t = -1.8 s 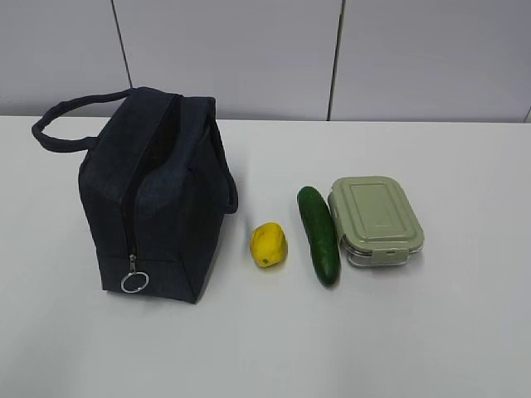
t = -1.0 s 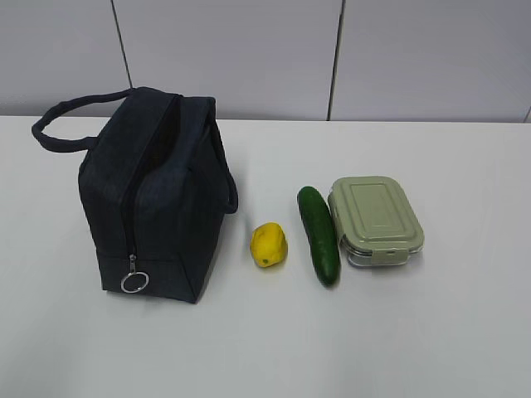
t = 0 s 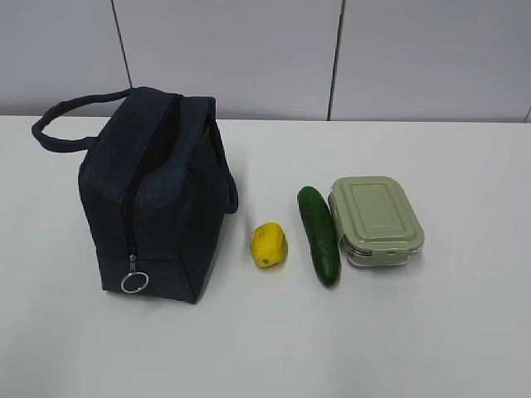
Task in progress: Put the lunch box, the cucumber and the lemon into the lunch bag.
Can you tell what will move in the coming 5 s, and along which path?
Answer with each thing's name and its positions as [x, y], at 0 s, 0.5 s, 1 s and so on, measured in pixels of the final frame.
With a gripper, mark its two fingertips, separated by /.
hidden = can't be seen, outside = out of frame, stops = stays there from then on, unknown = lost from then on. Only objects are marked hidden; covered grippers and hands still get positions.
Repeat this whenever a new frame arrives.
robot's right gripper: outside outside outside [473, 224]/[489, 230] [448, 204]/[462, 212] [483, 191]/[493, 204] [473, 192]/[481, 201] [455, 191]/[467, 207] [422, 183]/[437, 198] [405, 196]/[421, 212] [391, 208]/[407, 225]

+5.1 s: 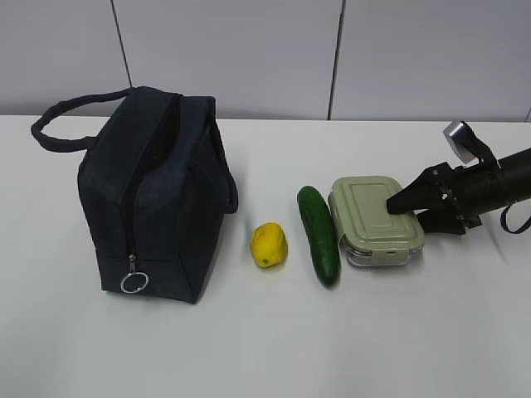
lunch box with green lid: [377, 221] [376, 221] [373, 221] [367, 222] stops
green cucumber: [319, 235] [318, 235] [315, 235] [307, 236] [300, 237] stops
robot's left gripper: outside outside outside outside outside outside outside outside [4, 150]/[29, 148] [60, 138]/[86, 135] [75, 152]/[101, 149]
robot's right gripper: [390, 208]/[406, 225] [387, 205]/[402, 221] [381, 207]/[397, 223] [375, 211]/[389, 229] [376, 210]/[387, 226] [376, 210]/[385, 223] [376, 210]/[385, 223] [375, 210]/[384, 223] [377, 209]/[387, 221] stops

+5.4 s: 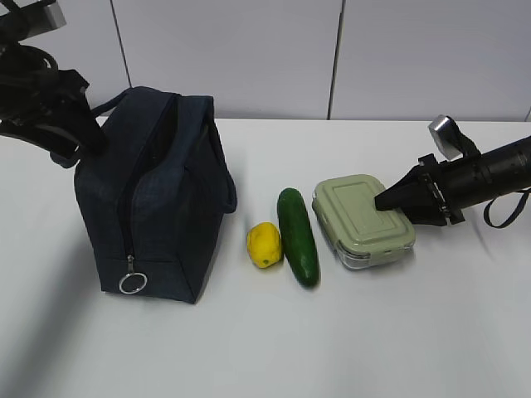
dark navy lunch bag: [153, 194] [151, 194] [143, 181] [135, 174] [129, 176] [124, 178] [125, 169] [129, 150] [164, 165] [189, 154] [200, 138]
lunch box with green lid: [364, 221] [364, 221] [364, 221] [359, 208] [352, 187] [346, 165] [331, 143] [310, 120] [297, 112] [289, 114] [286, 122]
robot's left gripper: [76, 152]/[100, 149] [82, 165]/[105, 162] [92, 157]/[94, 156] [84, 127]/[86, 127] [62, 135]/[64, 135] [59, 136]/[61, 136] [95, 136]/[97, 136] [86, 98]/[88, 99] [134, 131]/[136, 132] [169, 98]/[171, 98] [182, 84]/[184, 85]
robot's right gripper: [379, 206]/[389, 217] [379, 206]/[389, 217] [379, 205]/[389, 217] [378, 201]/[387, 214] [367, 195]/[378, 207] [356, 157]/[367, 170] [359, 114]/[370, 128] [327, 102]/[337, 118] [312, 93]/[323, 109] [308, 93]/[319, 109] [309, 105]/[320, 120]

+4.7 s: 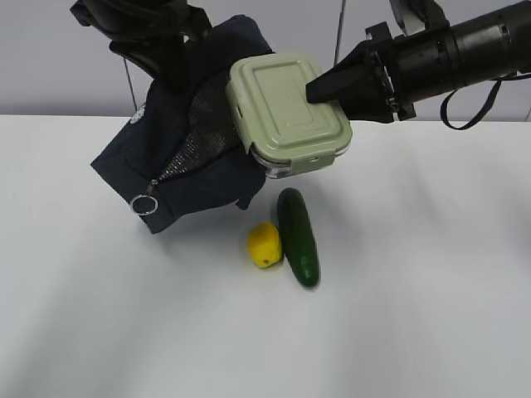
dark navy lunch bag: [192, 133] [207, 143] [223, 156] [218, 163] [209, 163] [216, 174] [220, 180] [221, 183] [223, 184] [225, 185] [227, 181]
lunch box with green lid: [290, 115] [281, 126] [271, 136] [256, 143] [240, 148] [230, 164] [223, 174] [219, 180] [217, 185] [215, 189] [226, 199]
green cucumber: [299, 237] [299, 237] [299, 237] [299, 237] [299, 237] [299, 237] [300, 237] [303, 237] [307, 238] [310, 239] [345, 232]
yellow lemon: [265, 245] [265, 245] [265, 245] [265, 245] [261, 239] [257, 239] [253, 238] [252, 239] [257, 240] [263, 241] [286, 242]
robot's left gripper: [178, 83]/[180, 83] [182, 89]/[184, 90] [190, 93]/[192, 93] [203, 105]/[205, 105] [203, 105]/[205, 105] [217, 118]/[219, 118] [221, 124]/[223, 124] [224, 125]/[226, 125] [225, 125]/[227, 125] [224, 126]/[226, 126] [216, 122]/[218, 122]
robot's right gripper: [309, 95]/[320, 111] [302, 116]/[313, 130] [282, 122]/[293, 136] [269, 121]/[281, 133] [247, 126]/[262, 135] [237, 149]/[252, 157] [231, 152]/[246, 159] [224, 169]/[239, 176] [221, 167]/[238, 175] [215, 169]/[232, 178] [253, 136]/[267, 147]

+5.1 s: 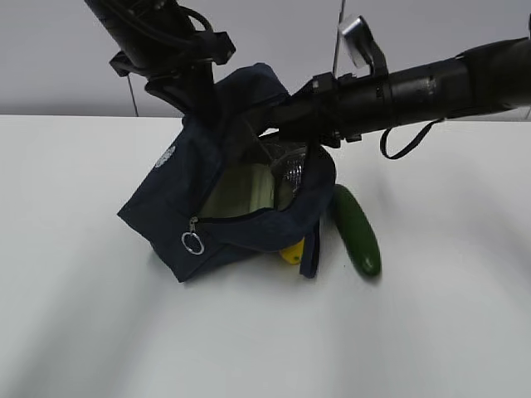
dark navy lunch bag: [228, 179] [218, 174] [208, 173] [202, 172] stops
lunch box with green lid: [230, 202] [224, 200] [213, 200] [207, 201] stops
green cucumber: [355, 230] [403, 224] [436, 218] [445, 217] [434, 220] [430, 219] [422, 217] [382, 176] [325, 117] [292, 114] [248, 127]
yellow lemon: [293, 242] [283, 241] [276, 240] stops
robot's left gripper: [211, 120]/[213, 120] [188, 112]/[190, 112] [166, 115]/[168, 115] stops
robot's right gripper: [265, 120]/[278, 132] [285, 103]/[298, 114] [346, 166]/[365, 167] [418, 178]/[444, 172] [424, 194]/[450, 187] [420, 213]/[446, 207] [417, 227]/[441, 222] [386, 202]/[403, 202] [318, 123]/[329, 132] [282, 119]/[292, 132] [235, 132]/[246, 144]

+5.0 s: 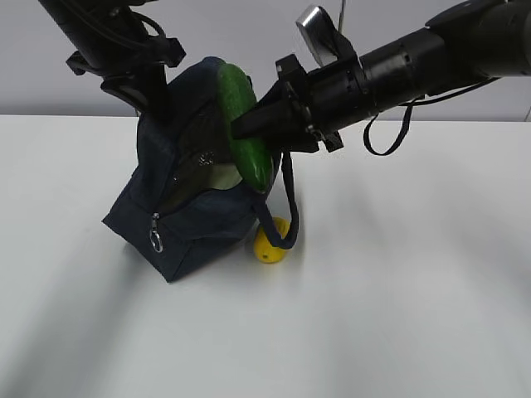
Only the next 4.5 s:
dark navy lunch bag: [202, 172] [203, 172] [205, 171] [205, 171] [201, 171] [190, 170] [173, 168] [166, 168] stops
green cucumber: [245, 129] [254, 142] [240, 143] [222, 150] [204, 162] [192, 165] [173, 169] hidden hidden hidden
robot's left gripper: [166, 118]/[167, 118] [167, 118]/[169, 118] [168, 117]/[170, 117] [169, 117]/[171, 117] [169, 117]/[170, 117] [135, 113]/[137, 113] [107, 112]/[109, 112] [111, 121]/[112, 121] stops
robot's right gripper: [237, 135]/[248, 146] [244, 145]/[257, 156] [221, 147]/[234, 158] [220, 135]/[240, 149] [215, 119]/[236, 135] [289, 103]/[307, 115] [320, 158]/[343, 162] [299, 194]/[325, 196] [269, 220]/[295, 223] [266, 227]/[293, 232]

